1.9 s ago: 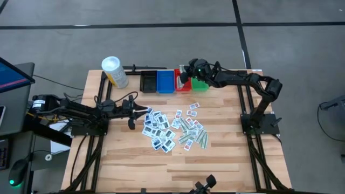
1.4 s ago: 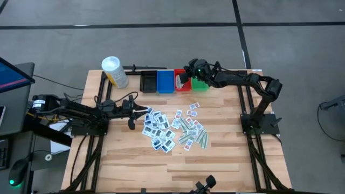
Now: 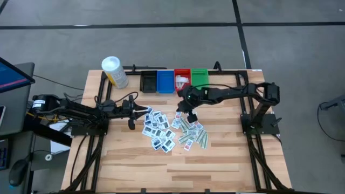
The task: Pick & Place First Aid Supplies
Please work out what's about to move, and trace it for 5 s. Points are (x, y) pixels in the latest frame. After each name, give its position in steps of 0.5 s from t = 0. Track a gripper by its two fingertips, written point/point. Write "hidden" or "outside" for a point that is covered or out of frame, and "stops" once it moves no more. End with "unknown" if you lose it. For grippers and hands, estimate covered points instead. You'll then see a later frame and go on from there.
robot's right gripper: (177, 111)/(177, 110) (181, 116)/(181, 116) (179, 119)/(178, 116) (180, 120)/(178, 117) (180, 120)/(179, 117) (180, 119)/(179, 116) (182, 119)/(180, 116) (183, 120)/(182, 117) stops

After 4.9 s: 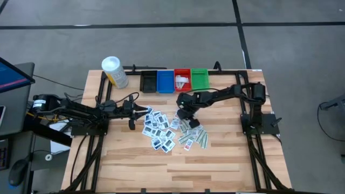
wrapped adhesive bandage: (184, 123) (183, 120) (179, 109) (178, 86) (178, 78) (177, 80) (180, 82) (182, 83) stops
robot's right gripper: (182, 119)/(182, 119) (182, 116)/(182, 116) (178, 102)/(178, 102) (178, 79)/(178, 79) (183, 69)/(183, 69) (181, 75)/(181, 74) (183, 79)/(184, 76) (184, 85)/(184, 82) (194, 102)/(194, 98) (202, 119)/(202, 116) (204, 130)/(204, 127)

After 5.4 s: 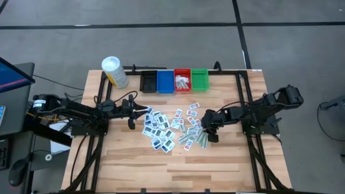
wrapped adhesive bandage: (201, 136) (201, 137) (201, 135) (201, 133) (196, 127) (191, 113) (188, 101) (187, 89) (185, 80) (184, 81) (182, 84)
robot's right gripper: (203, 132)/(203, 129) (203, 132)/(203, 129) (205, 127)/(205, 127) (203, 125)/(203, 125) (197, 121)/(197, 121) (192, 108)/(192, 108) (189, 93)/(189, 93) (190, 87)/(190, 87) (189, 76)/(189, 76) (188, 78)/(188, 78) (186, 82)/(186, 82)

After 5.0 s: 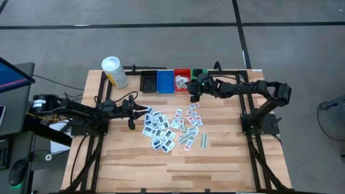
robot's right gripper: (186, 82)/(186, 82) (186, 82)/(186, 82) (186, 82)/(186, 82) (186, 84)/(187, 80) (183, 90)/(183, 86) (185, 96)/(185, 95) (190, 75)/(190, 75) (187, 92)/(187, 92) (200, 121)/(200, 121) (204, 127)/(204, 127) (202, 131)/(202, 129)

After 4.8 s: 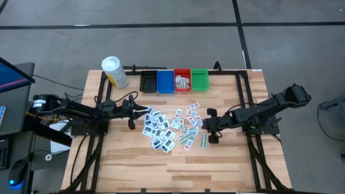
wrapped adhesive bandage: (204, 141) (204, 141) (204, 141) (203, 140) (201, 137) (190, 129) (185, 100) (181, 82) (179, 81) (182, 82) (182, 82)
robot's right gripper: (202, 128)/(202, 127) (204, 137)/(203, 133) (203, 136)/(203, 132) (205, 137)/(204, 134) (204, 134)/(204, 134) (192, 123)/(192, 123) (184, 97)/(184, 97) (185, 80)/(185, 80) (183, 78)/(183, 78) (186, 81)/(186, 81) (186, 84)/(186, 84)

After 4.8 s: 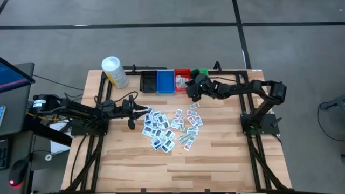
robot's left gripper: (148, 108)/(148, 111) (148, 108)/(148, 111) (148, 108)/(148, 111) (148, 108)/(148, 111) (148, 108)/(148, 111) (148, 108)/(148, 111) (148, 109)/(148, 112) (148, 109)/(148, 112) (148, 108)/(148, 111) (148, 108)/(148, 111) (149, 116)/(149, 119)
robot's right gripper: (186, 83)/(186, 83) (186, 85)/(186, 82) (187, 82)/(187, 78) (182, 79)/(183, 77) (178, 71)/(178, 70) (185, 52)/(185, 52) (181, 62)/(181, 62) (181, 96)/(181, 96) (189, 130)/(189, 130) (183, 132)/(183, 132) (185, 138)/(182, 134)

